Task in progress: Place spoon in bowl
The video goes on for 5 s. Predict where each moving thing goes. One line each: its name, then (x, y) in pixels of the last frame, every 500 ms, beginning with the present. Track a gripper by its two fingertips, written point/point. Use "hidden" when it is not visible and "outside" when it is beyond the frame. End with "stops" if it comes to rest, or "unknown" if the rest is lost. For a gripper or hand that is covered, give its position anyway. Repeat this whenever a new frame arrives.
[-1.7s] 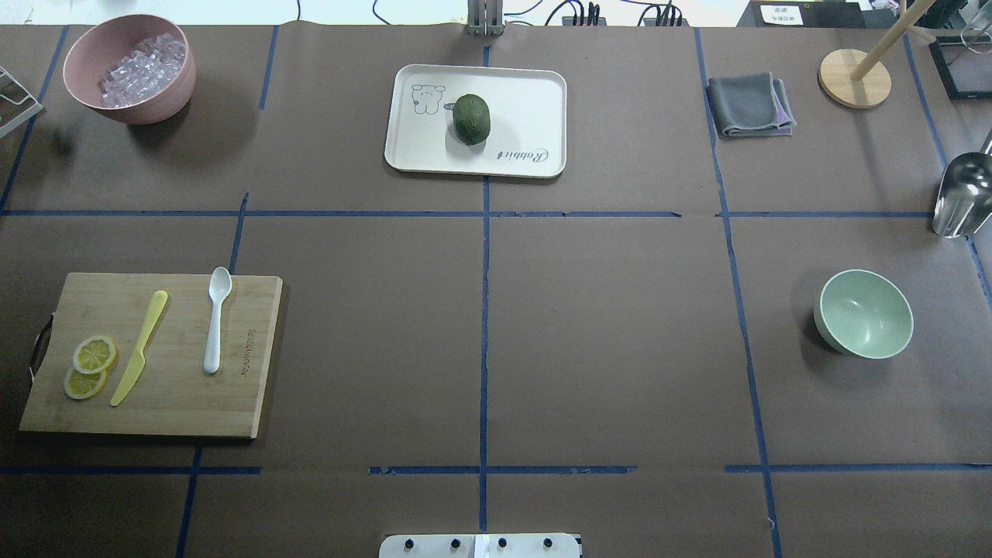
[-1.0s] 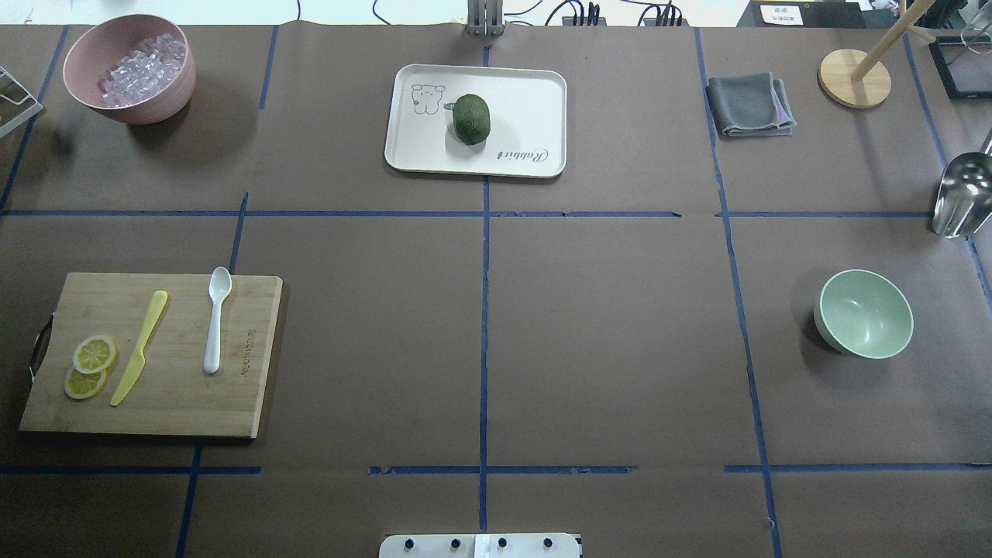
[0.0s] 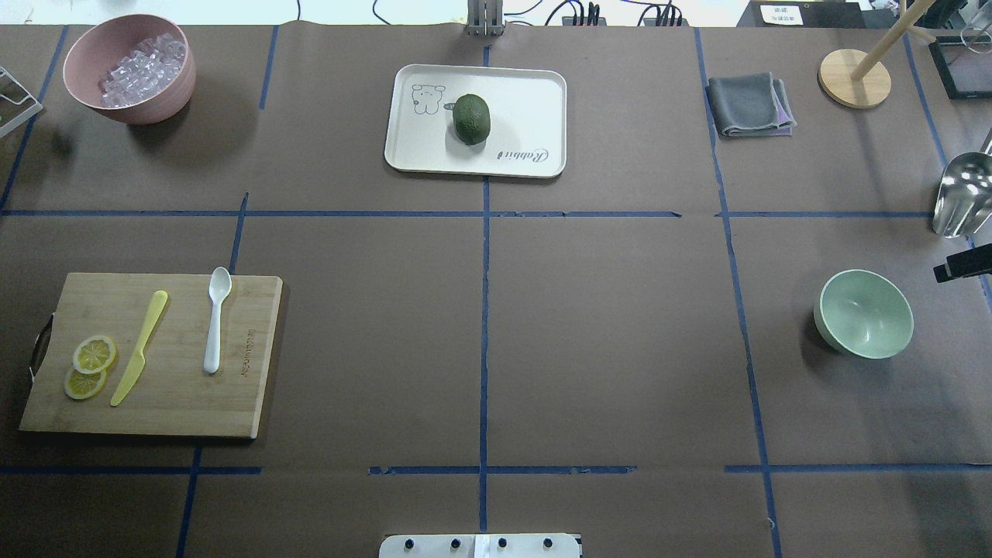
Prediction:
light green bowl: (863, 313) (863, 313) (858, 319) (834, 316) (743, 261) (574, 263) (500, 279) (473, 302) stops
robot's right gripper: (936, 276)/outside (884, 312)/(932, 308) (879, 324)/(906, 321) (873, 322)/(875, 322) (768, 266)/(770, 267) (610, 267)/(612, 268) (516, 303)/(519, 304) (512, 317)/(515, 318) (508, 287)/(542, 297) (602, 194)/(667, 202) (845, 160)/(905, 144)

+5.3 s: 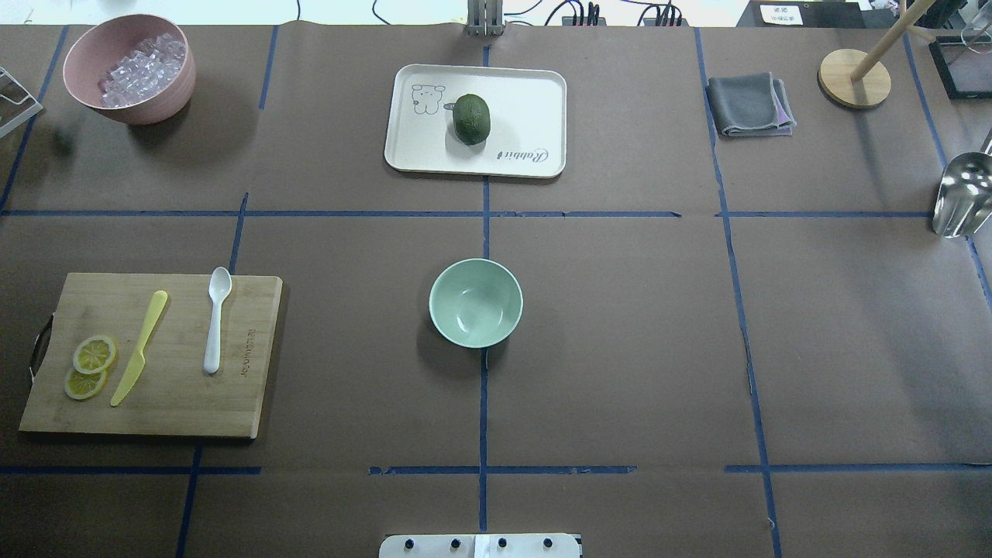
white plastic spoon: (215, 316) (215, 316) (215, 316) (215, 316) (215, 316) (215, 316) (215, 316) (215, 316) (235, 310) (327, 290) (408, 308)
robot's left gripper: outside (24, 211)/(81, 218) (156, 287)/(216, 287) (175, 314)/(234, 314) (183, 315)/(240, 315) (196, 322)/(241, 323) (206, 326)/(237, 327) (213, 326)/(224, 326) (224, 320)/(235, 320) (327, 300)/(337, 303) (427, 315)/(437, 319)

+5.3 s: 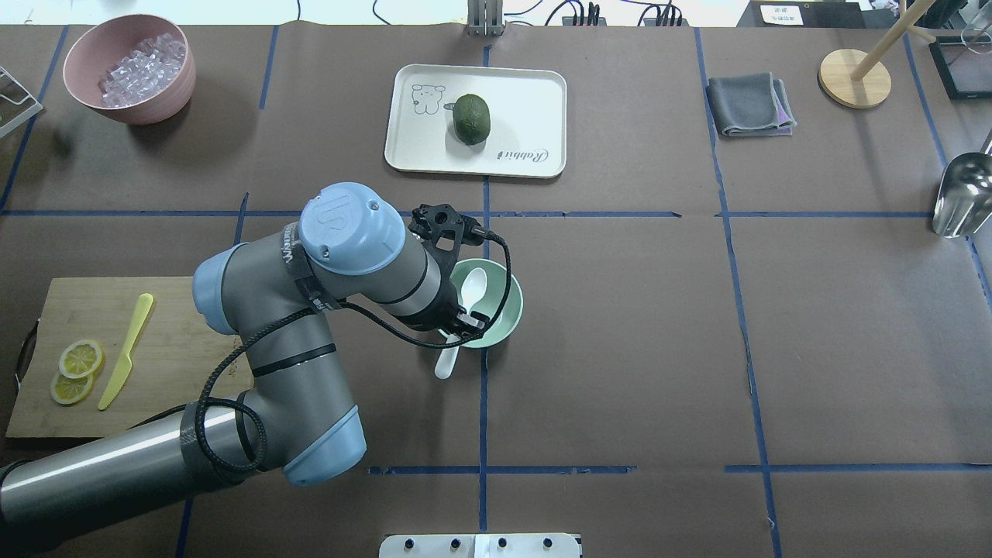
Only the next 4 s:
robot's left gripper: (454, 327)/(465, 331) (443, 326)/(488, 343) (374, 283)/(428, 303) (202, 218)/(260, 236) outside/(26, 211) outside outside stops

